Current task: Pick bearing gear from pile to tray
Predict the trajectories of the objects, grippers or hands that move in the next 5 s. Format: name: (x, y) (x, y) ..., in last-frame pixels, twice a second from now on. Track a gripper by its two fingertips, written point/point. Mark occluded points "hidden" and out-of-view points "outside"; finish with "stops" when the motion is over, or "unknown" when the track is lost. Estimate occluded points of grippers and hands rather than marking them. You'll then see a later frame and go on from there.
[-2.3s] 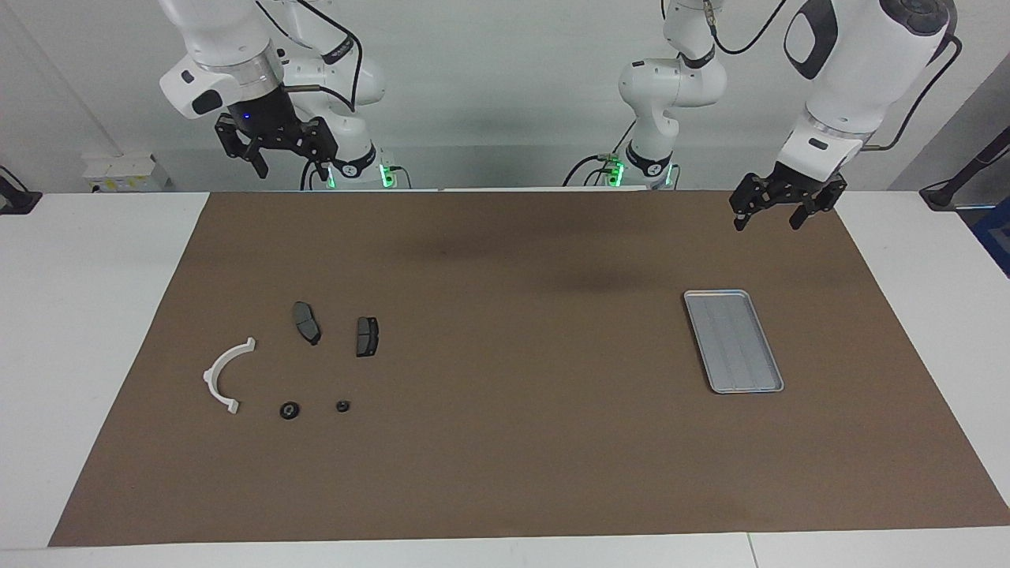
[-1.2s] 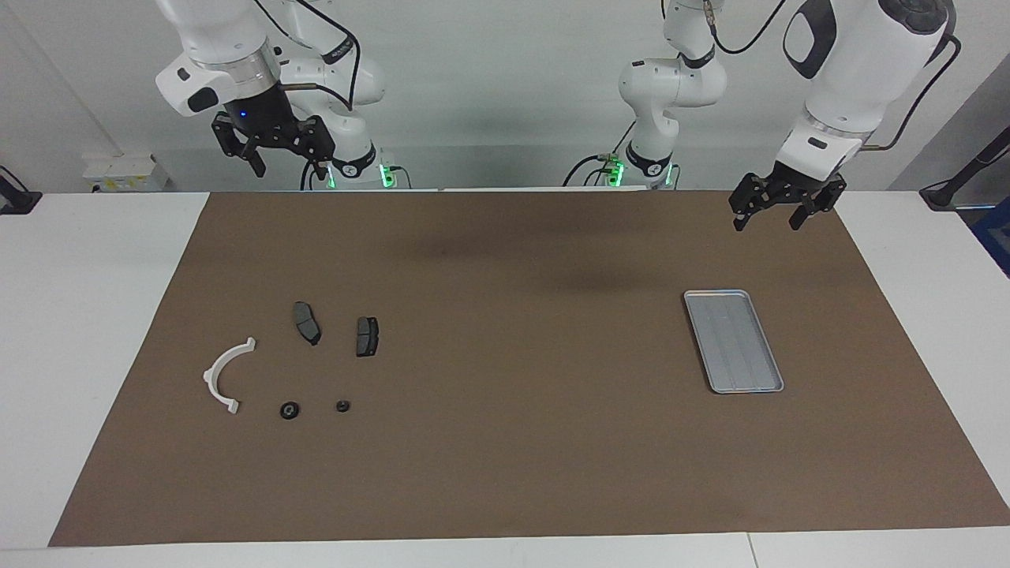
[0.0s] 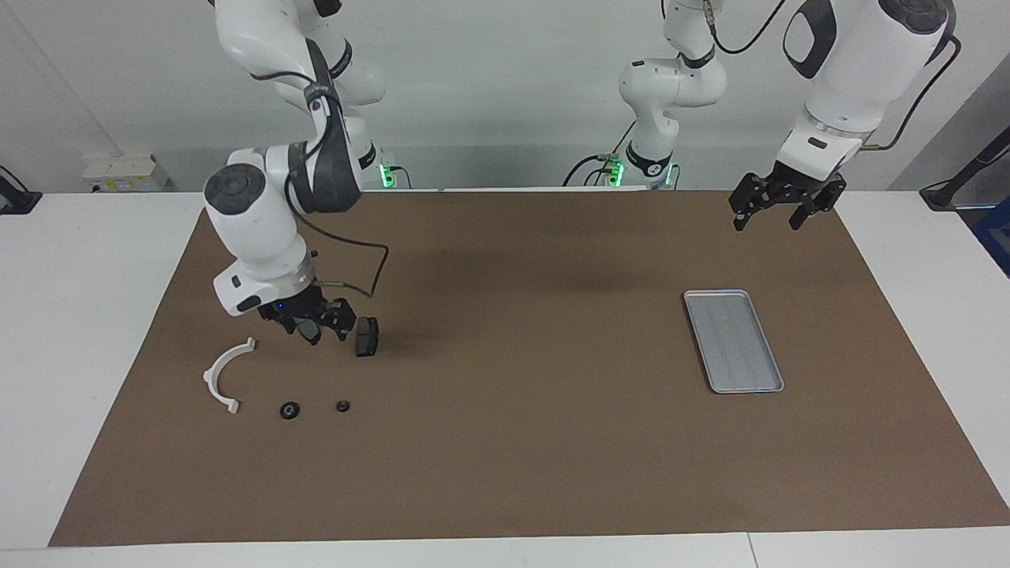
small black bearing gear: (342, 405) (342, 405) (342, 405) (342, 405) (342, 407) (344, 379) (402, 320) (487, 287) (538, 291) (544, 318) (543, 321)
robot's left gripper: (742, 226)/(793, 225) (742, 226)/(793, 225) (741, 226)/(793, 225) (739, 226)/(791, 224) (742, 229)/(793, 226) (740, 231)/(793, 227) (739, 233)/(791, 229) (732, 237)/(785, 234) (730, 244)/(782, 241) (723, 249)/(772, 245) (719, 253)/(768, 249)
robot's right gripper: (293, 328)/(341, 334) (304, 379)/(348, 388) (318, 405)/(355, 416) (325, 406)/(350, 416) (339, 409)/(349, 413) (332, 390)/(343, 394) (380, 313)/(393, 317) (504, 268)/(515, 274) (530, 289)/(540, 294) (538, 318)/(547, 324) (537, 323)/(546, 329)

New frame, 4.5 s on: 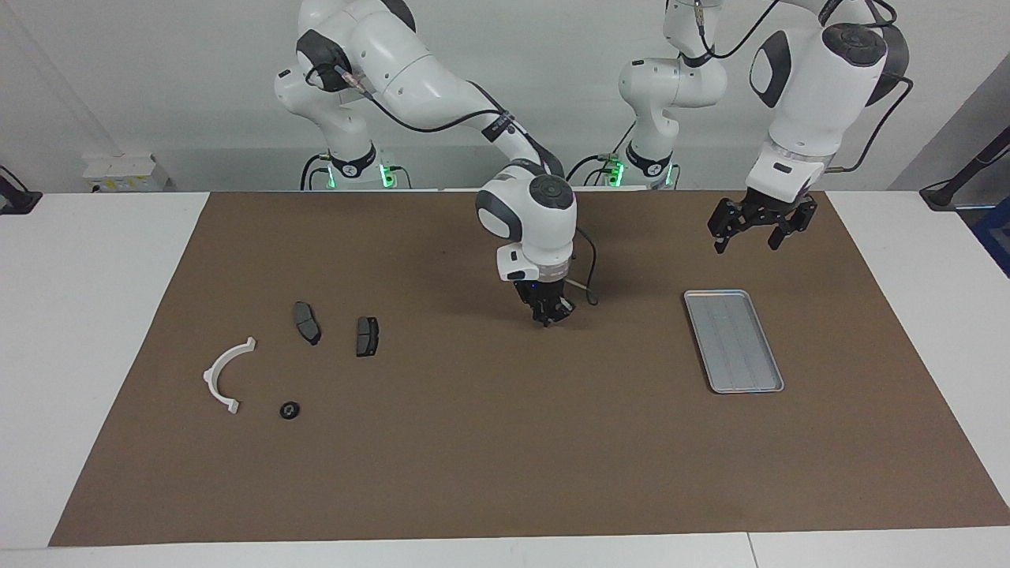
small black bearing gear: (544, 320) (542, 321) (541, 322) (541, 322) (541, 322) (541, 322) (541, 322) (541, 322) (541, 322) (563, 318) (659, 304)
larger black bearing gear: (289, 410) (289, 410) (289, 410) (289, 410) (289, 410) (289, 410) (289, 410) (289, 410) (288, 401) (297, 362) (362, 309)
robot's left gripper: (722, 250)/(772, 246) (719, 253)/(768, 249) (702, 256)/(750, 249) (571, 281)/(616, 271) (539, 325)/(580, 315) (528, 320)/(567, 310) (523, 321)/(562, 312) (526, 324)/(564, 315) (534, 325)/(557, 320) (545, 327)/(554, 324) (693, 297)/(706, 295)
robot's right gripper: (538, 320)/(547, 325) (537, 323)/(546, 329) (478, 313)/(513, 339) (338, 338)/(377, 363) (283, 373)/(324, 391) (272, 392)/(314, 406) (274, 403)/(312, 416) (282, 412)/(298, 417) (282, 406)/(298, 411) (279, 360)/(297, 365) (365, 296)/(383, 302)

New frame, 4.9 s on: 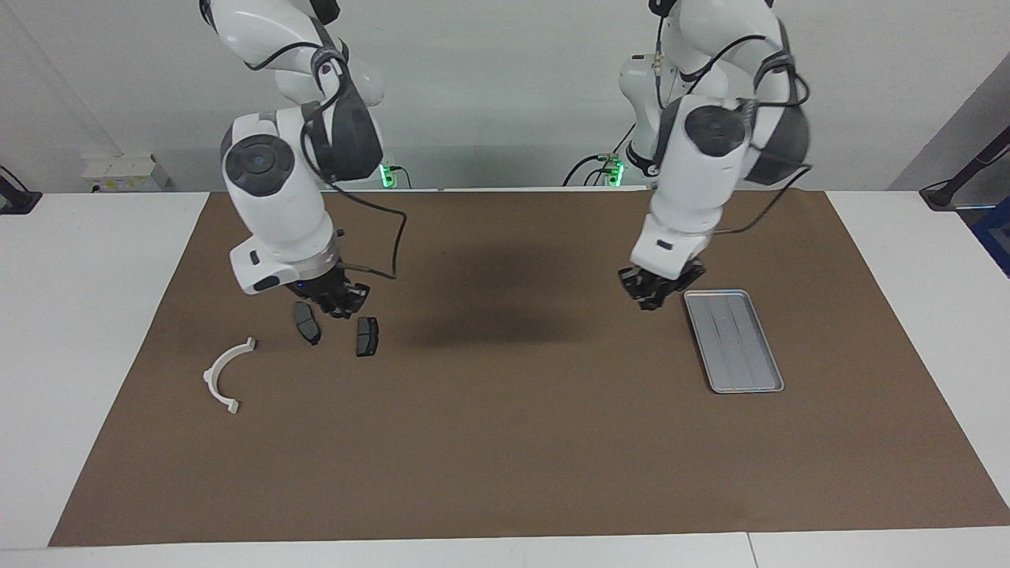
small black bearing gear: (647, 305) (697, 301) (747, 298) (735, 303) (724, 310) (719, 316) stops
larger black bearing gear: (339, 311) (436, 302) (534, 294) (543, 319) stops
robot's left gripper: (646, 306)/(659, 304) (766, 295)/(778, 295) (750, 300)/(761, 300) (733, 304)/(744, 304) (722, 314)/(733, 314) (718, 317)/(729, 318) (711, 318)/(729, 319) (670, 302)/(716, 298) (535, 293)/(578, 284) (524, 338)/(563, 329) (526, 335)/(564, 325)
robot's right gripper: (331, 308)/(349, 314) (489, 267)/(504, 275) (530, 287)/(543, 296) (534, 320)/(545, 329) (528, 321)/(547, 334) (473, 336)/(504, 363) (429, 343)/(467, 366) (311, 341)/(364, 344) (241, 256)/(299, 256) (258, 190)/(314, 192) (261, 191)/(316, 194)

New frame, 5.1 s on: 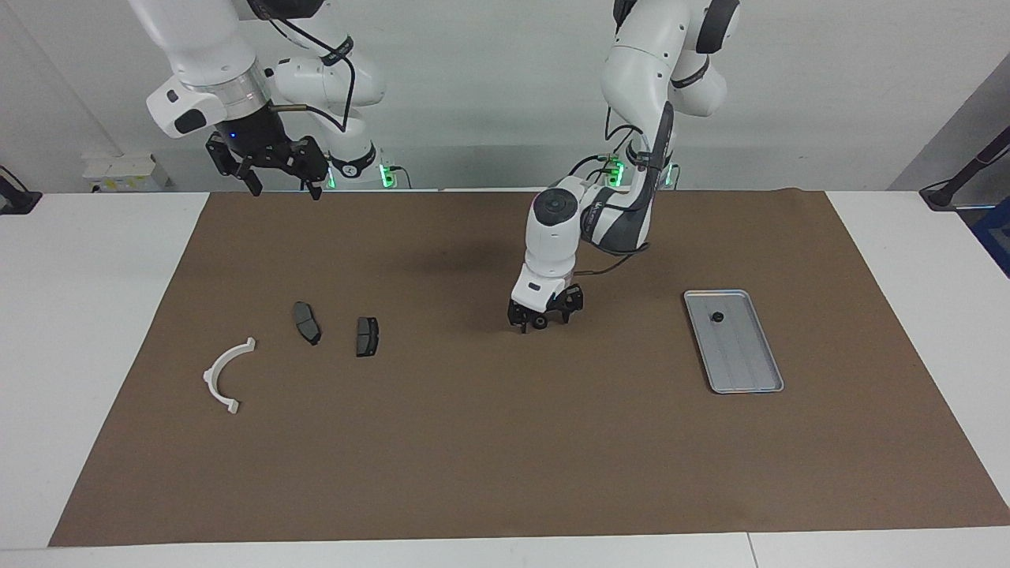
larger black bearing gear: (540, 322) (540, 322) (540, 322) (606, 312) (742, 310) (767, 323) (745, 339) (734, 346) stops
robot's left gripper: (524, 332)/(563, 323) (523, 327)/(561, 318) (533, 326)/(550, 321) (569, 327)/(585, 322) (769, 297)/(788, 297) (748, 341)/(765, 341) (736, 345)/(752, 345) (729, 347)/(744, 347) (727, 349)/(742, 349) (723, 347)/(754, 347) (766, 333)/(813, 330)
robot's right gripper: (260, 192)/(316, 195) (226, 218)/(281, 220) (223, 219)/(278, 219) (220, 217)/(279, 219) (220, 217)/(279, 219) (225, 217)/(283, 219) (225, 216)/(284, 218) (239, 217)/(297, 216) stops

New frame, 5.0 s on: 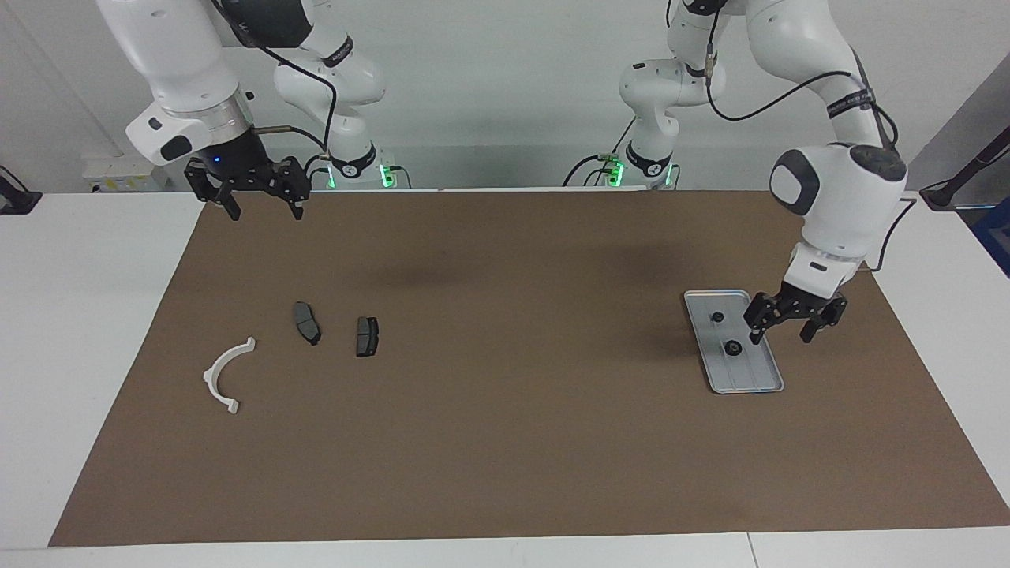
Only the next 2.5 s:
robot's left gripper: (760, 340)/(807, 337) (774, 221)/(822, 218) (744, 221)/(794, 220) (739, 224)/(789, 224) (741, 215)/(792, 214) (746, 216)/(798, 214)

